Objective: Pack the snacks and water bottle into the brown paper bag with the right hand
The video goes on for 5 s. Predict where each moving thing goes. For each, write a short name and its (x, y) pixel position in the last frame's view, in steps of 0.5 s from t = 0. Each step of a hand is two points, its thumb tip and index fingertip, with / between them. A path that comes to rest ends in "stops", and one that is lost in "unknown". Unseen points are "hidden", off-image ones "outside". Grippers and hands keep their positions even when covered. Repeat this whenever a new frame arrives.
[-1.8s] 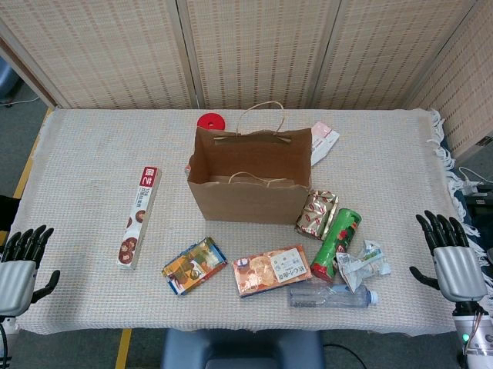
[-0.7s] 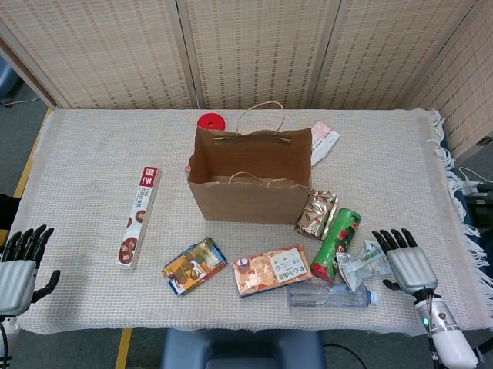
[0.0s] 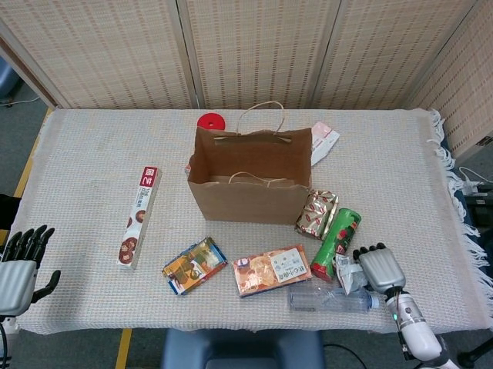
white and blue snack bag: (357, 271) (364, 243) (327, 176) (263, 160) (262, 175) (275, 184) (283, 190) stops
green chip can: (336, 244) (336, 244) (336, 244) (336, 244) (336, 244) (336, 244) (336, 244) (336, 244) (337, 245) (340, 249) (356, 211)
right robot hand: (367, 287)/(355, 253) (373, 255)/(370, 228) (340, 190)/(337, 155) (280, 178)/(277, 142) (272, 161)/(269, 105) (320, 188)/(312, 133) (362, 224)/(339, 176) (352, 254)/(326, 219) (337, 262)/(317, 232) (340, 264)/(324, 239) (362, 233)/(343, 199)

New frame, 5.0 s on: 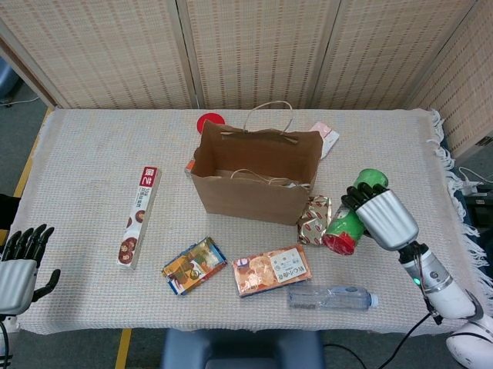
green chip can: (356, 211) (326, 166) (304, 140) (319, 136) (290, 137) (256, 155) (241, 178) (246, 182) stops
right robot hand: (362, 233)/(343, 199) (333, 193)/(313, 153) (318, 135)/(277, 139) (329, 132)/(287, 135) (305, 123)/(261, 125) (308, 131)/(265, 121) (338, 160)/(298, 130) (352, 236)/(327, 187) (357, 292)/(328, 240) (358, 315)/(323, 267) (350, 320)/(322, 280)

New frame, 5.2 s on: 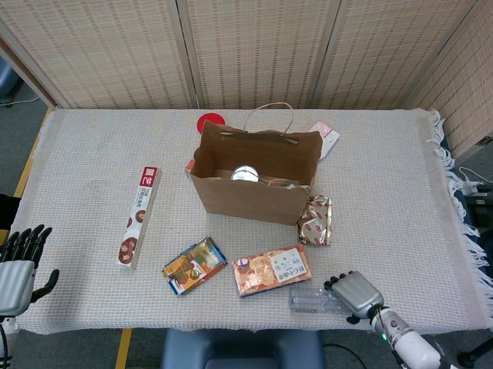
clear water bottle: (333, 301) (324, 291) (301, 233) (273, 159) (259, 151) (278, 172) (277, 164) (274, 166) (269, 170) (267, 179) (267, 182)
right robot hand: (347, 320)/(325, 286) (337, 307)/(323, 276) (310, 250)/(303, 216) (284, 183)/(282, 146) (270, 171)/(267, 135) (283, 171)/(281, 115) (326, 199)/(317, 145) (362, 247)/(346, 198) (341, 256)/(324, 212) (327, 252)/(312, 208) (320, 248)/(307, 209)

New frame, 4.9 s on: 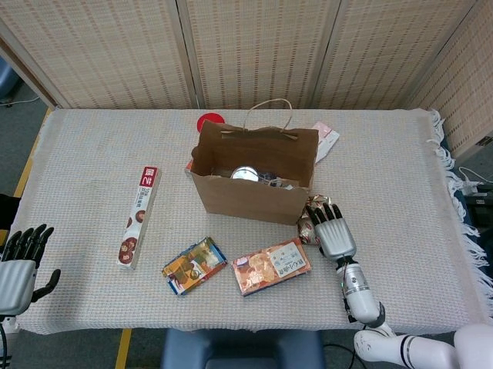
gold foil snack bag: (315, 221) (313, 221) (329, 206) (323, 143) (291, 140) (277, 150) (276, 172) (276, 184) stops
right robot hand: (320, 249)/(307, 206) (317, 245)/(307, 216) (335, 234)/(326, 204) (327, 178)/(321, 140) (293, 176)/(288, 137) (282, 181)/(276, 131) (295, 183)/(287, 127) (321, 204)/(316, 145) (332, 285)/(299, 238) (318, 293)/(284, 251) (299, 283)/(270, 240)

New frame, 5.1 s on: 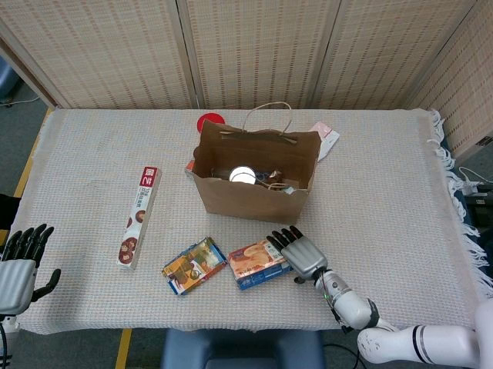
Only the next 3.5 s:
orange biscuit box: (266, 261) (262, 266) (253, 270) (246, 221) (261, 161) (260, 158) (266, 161) (270, 164)
right robot hand: (295, 281)/(267, 238) (288, 274)/(269, 240) (279, 277)/(260, 241) (275, 235)/(259, 188) (289, 185)/(284, 132) (288, 183)/(283, 133) (293, 187)/(288, 127) (298, 182)/(297, 126)

